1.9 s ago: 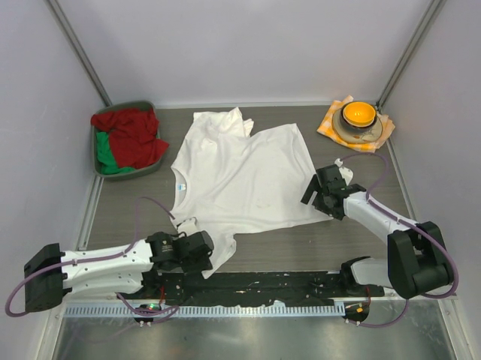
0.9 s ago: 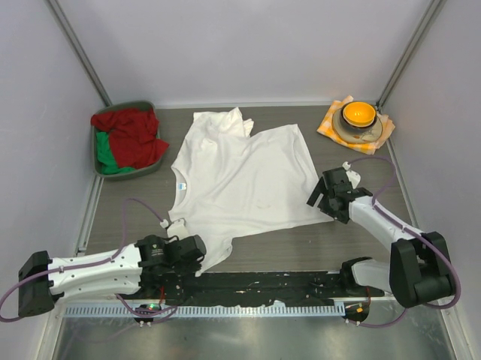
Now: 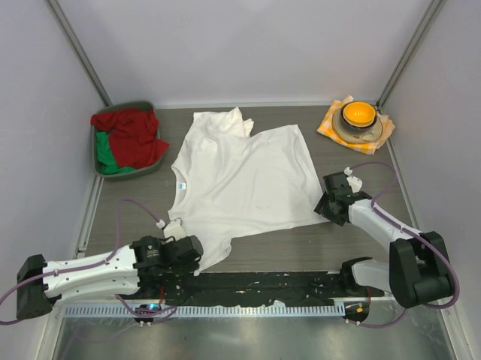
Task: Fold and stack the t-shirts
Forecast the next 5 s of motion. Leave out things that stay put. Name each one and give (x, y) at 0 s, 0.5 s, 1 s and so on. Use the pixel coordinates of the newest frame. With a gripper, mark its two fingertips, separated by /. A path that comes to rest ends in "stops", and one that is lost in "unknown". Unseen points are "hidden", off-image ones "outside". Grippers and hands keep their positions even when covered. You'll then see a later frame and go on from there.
white t-shirt: (240, 187) (241, 186) (242, 178) (242, 174) (242, 170) stops
robot's left gripper: (197, 266)/(197, 266) (197, 260)/(197, 260) (198, 234)/(198, 234) (192, 225)/(192, 225) (189, 222)/(189, 222) (190, 203)/(190, 203) (189, 187)/(189, 187) (195, 185)/(195, 185) (189, 183)/(189, 183) (189, 184)/(189, 184) (188, 178)/(188, 178)
robot's right gripper: (320, 212)/(332, 219) (327, 213)/(327, 213) (332, 201)/(332, 201) (332, 190)/(332, 190) (334, 192)/(334, 192) (334, 189)/(334, 189) (331, 183)/(331, 183) (326, 177)/(326, 177) (321, 174)/(321, 175) (314, 165)/(320, 169) (312, 158)/(332, 172)

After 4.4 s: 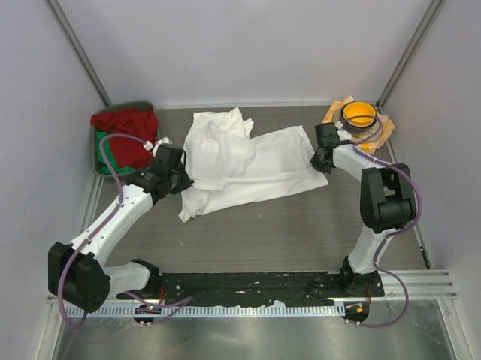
robot's left gripper: (189, 183)/(189, 183) (187, 180)/(187, 180) (178, 167)/(199, 154) (188, 218)/(211, 207) (170, 226)/(193, 212) (169, 220)/(189, 206) (175, 221)/(188, 212) (170, 219)/(183, 209) (168, 225)/(177, 218) (171, 219)/(179, 212) (178, 212)/(178, 212)
robot's right gripper: (317, 168)/(318, 169) (311, 160)/(331, 174) (302, 155)/(324, 167) (290, 177)/(315, 183) (278, 182)/(303, 185) (271, 183)/(294, 184) stops

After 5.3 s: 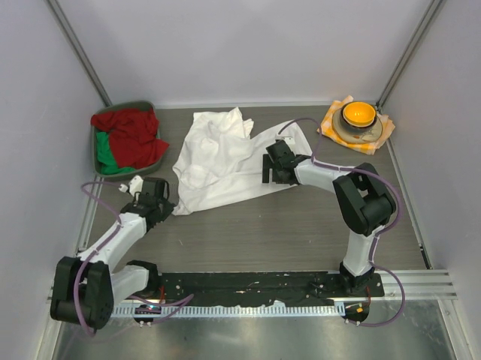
robot's left gripper: (169, 209)/(169, 209) (161, 215)/(161, 215) (150, 228)/(163, 208) (176, 216)/(183, 208) (180, 214)/(184, 210) (179, 212)/(183, 208) (181, 213)/(181, 213) (171, 210)/(171, 210) (162, 214)/(178, 198) (196, 193)/(216, 183) (205, 198)/(223, 190)
robot's right gripper: (269, 179)/(292, 179) (269, 178)/(292, 179) (271, 177)/(294, 178) (271, 177)/(294, 178) (271, 177)/(294, 178) (271, 178)/(294, 178) (271, 178)/(294, 178) (272, 177)/(294, 178) (274, 178)/(297, 180) (280, 180)/(305, 180) (278, 184)/(302, 181)

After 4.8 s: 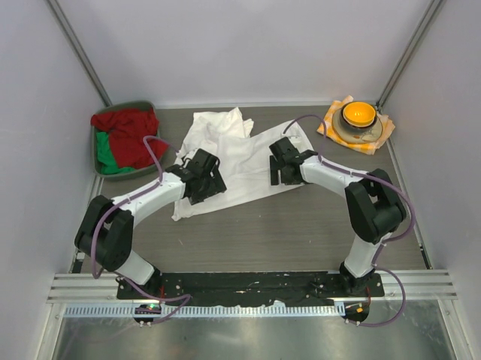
white t-shirt: (236, 168) (237, 169) (239, 179) (242, 193) (243, 207) (244, 215) stops
robot's left gripper: (203, 199)/(222, 190) (205, 203)/(224, 197) (202, 213)/(221, 208) (205, 231)/(224, 225) (202, 244)/(221, 238) (185, 250)/(207, 244) (191, 231)/(214, 225) (186, 231)/(209, 225) stops
robot's right gripper: (279, 182)/(304, 181) (277, 183)/(300, 181) (280, 202)/(305, 202) (275, 222)/(301, 224) (281, 235)/(308, 238) (289, 238)/(317, 240) (308, 205)/(335, 213) (309, 215)/(330, 223) (314, 223)/(326, 227) (320, 224)/(325, 227) (324, 225)/(325, 225)

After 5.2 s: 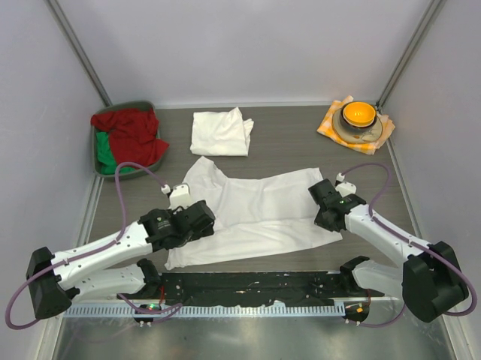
robot's left gripper: (185, 232)/(208, 226) (185, 233)/(208, 227) (184, 234)/(207, 227) (187, 235)/(208, 228) (167, 232)/(183, 218) (168, 240)/(184, 227) (181, 244)/(194, 232) (178, 248)/(189, 236) (173, 252)/(184, 241) (173, 252)/(184, 241) (171, 244)/(184, 235)
robot's right gripper: (324, 225)/(324, 225) (323, 210)/(324, 210) (308, 187)/(327, 195) (252, 214)/(270, 211) (205, 228)/(220, 217) (196, 249)/(209, 235) (197, 251)/(210, 237) (198, 255)/(210, 242) (197, 250)/(210, 237) (201, 229)/(216, 219) (222, 203)/(240, 196)

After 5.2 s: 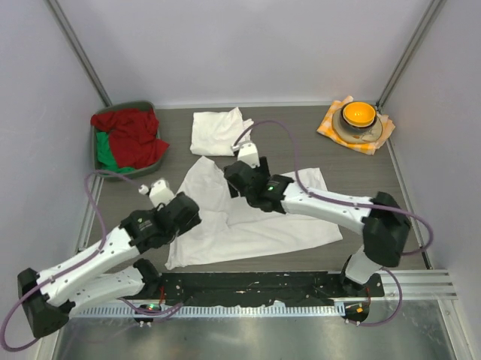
white t-shirt: (247, 218) (246, 217) (245, 217) (244, 220) (243, 227) stops
robot's left gripper: (182, 224)/(197, 215) (220, 228)/(236, 223) (219, 245)/(236, 242) (224, 250)/(241, 248) (208, 256)/(230, 254) (201, 227)/(224, 222) (190, 185)/(211, 176) (195, 163)/(210, 157) (197, 164)/(210, 159) (199, 170)/(209, 167) (201, 169)/(202, 168)
robot's right gripper: (237, 183)/(260, 177) (288, 218)/(312, 217) (292, 238)/(315, 241) (288, 242)/(310, 243) (288, 254)/(310, 256) (275, 237)/(302, 239) (285, 177)/(310, 184) (288, 173)/(314, 179) (288, 178)/(313, 183) (288, 180)/(313, 184) (294, 177)/(320, 183)

